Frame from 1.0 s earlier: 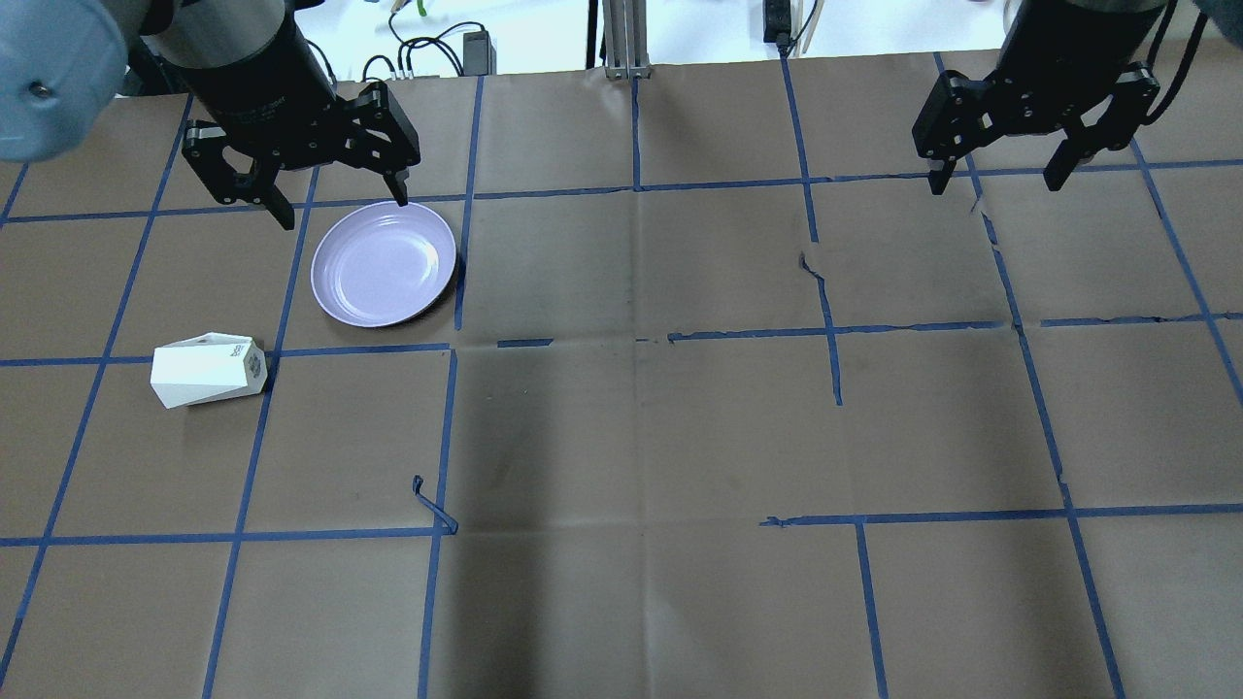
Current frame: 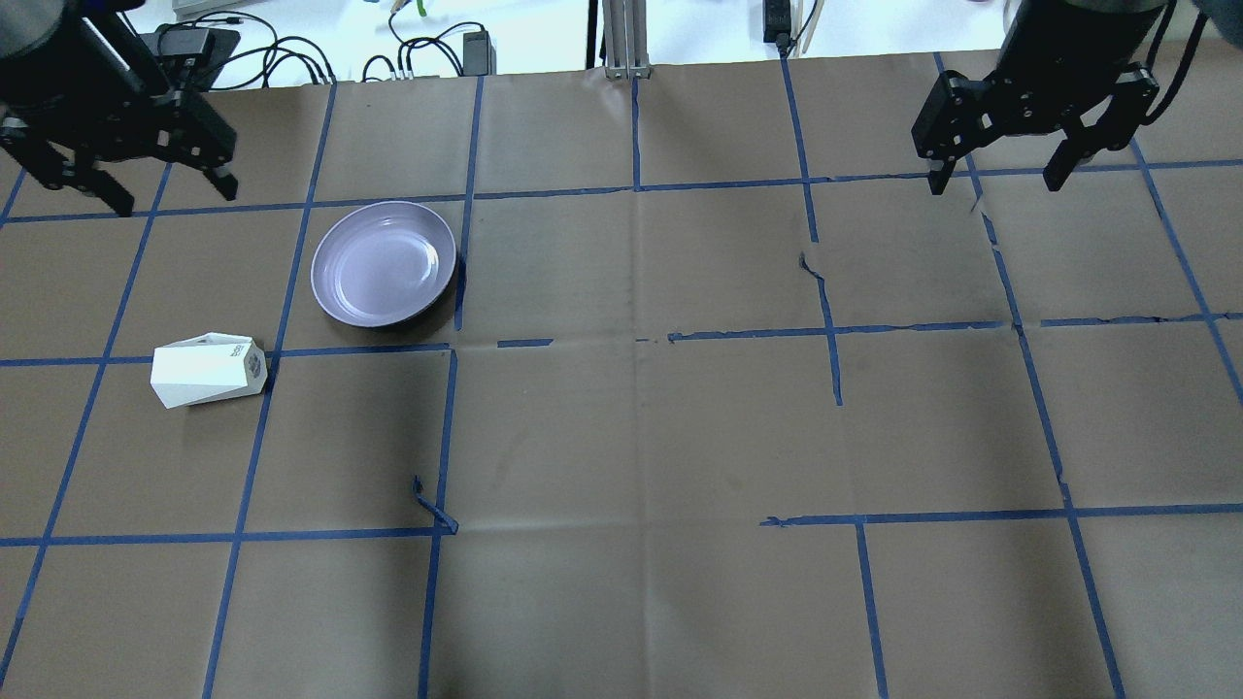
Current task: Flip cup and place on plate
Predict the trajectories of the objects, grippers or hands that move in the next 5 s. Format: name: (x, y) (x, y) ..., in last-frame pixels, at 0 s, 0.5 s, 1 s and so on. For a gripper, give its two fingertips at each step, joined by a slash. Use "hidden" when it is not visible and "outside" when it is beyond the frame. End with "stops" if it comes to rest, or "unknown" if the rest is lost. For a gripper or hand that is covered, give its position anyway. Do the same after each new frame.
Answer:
white faceted cup: (206, 371) (206, 371) (206, 371) (206, 371) (206, 371) (206, 371) (205, 369) (199, 358) (157, 331) (104, 282) (148, 237)
robot's left gripper: (147, 207)/(244, 191) outside/(36, 247) outside/(10, 281) (38, 338)/(49, 317) (128, 374)/(104, 353) (165, 373)/(127, 348) (181, 352)/(147, 329) (177, 339)/(169, 333) (136, 311)/(134, 310) (54, 250)/(53, 248) (137, 190)/(137, 188)

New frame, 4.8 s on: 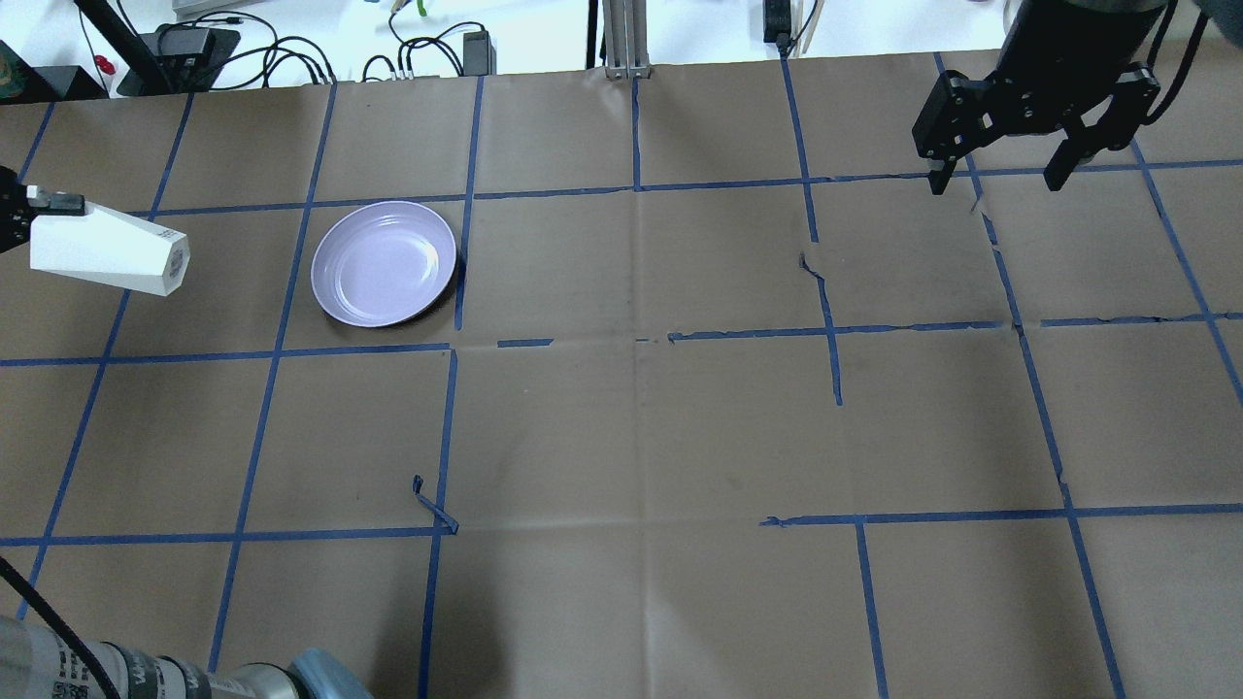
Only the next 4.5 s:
white faceted cup: (107, 249) (226, 216) (321, 201) (350, 232) (373, 256) stops
robot's left gripper: (84, 210)/(83, 208) (248, 162)/(250, 160) (346, 157)/(349, 156) (365, 187)/(367, 186) (388, 225)/(390, 225) (385, 235)/(401, 233) (341, 239)/(406, 233) (321, 264)/(412, 255) (309, 279)/(408, 269) (307, 278)/(406, 267)

